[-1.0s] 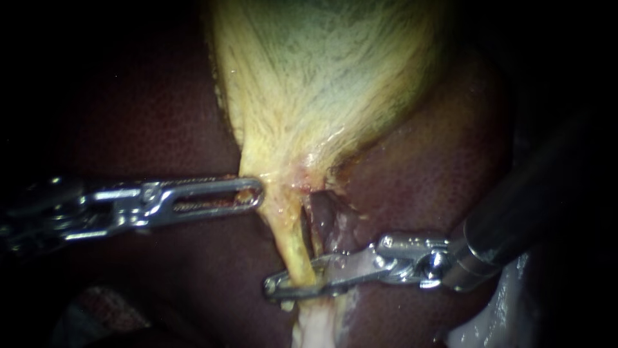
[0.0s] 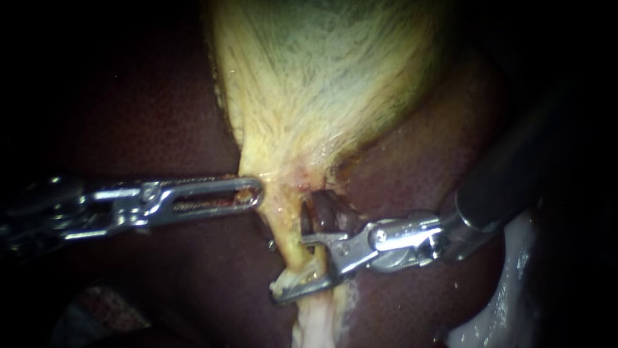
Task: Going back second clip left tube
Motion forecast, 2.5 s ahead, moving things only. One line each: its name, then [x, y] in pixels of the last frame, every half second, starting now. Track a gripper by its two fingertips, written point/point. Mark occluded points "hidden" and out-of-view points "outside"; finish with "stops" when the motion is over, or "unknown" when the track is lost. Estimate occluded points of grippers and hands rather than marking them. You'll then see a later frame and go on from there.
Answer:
white surgical clip: [294, 276] [280, 283] [284, 278] [289, 273] stops
left gripper: [263, 194]/[260, 189] [265, 194]/[262, 188] [263, 194]/[260, 188] [262, 194]/[259, 188] [265, 193]/[262, 187] [283, 190]/[280, 185]
right gripper: [269, 244]/[274, 297] [249, 264]/[256, 317] [267, 244]/[274, 299] [318, 213]/[325, 270] [365, 197]/[371, 256] [371, 198]/[377, 257]

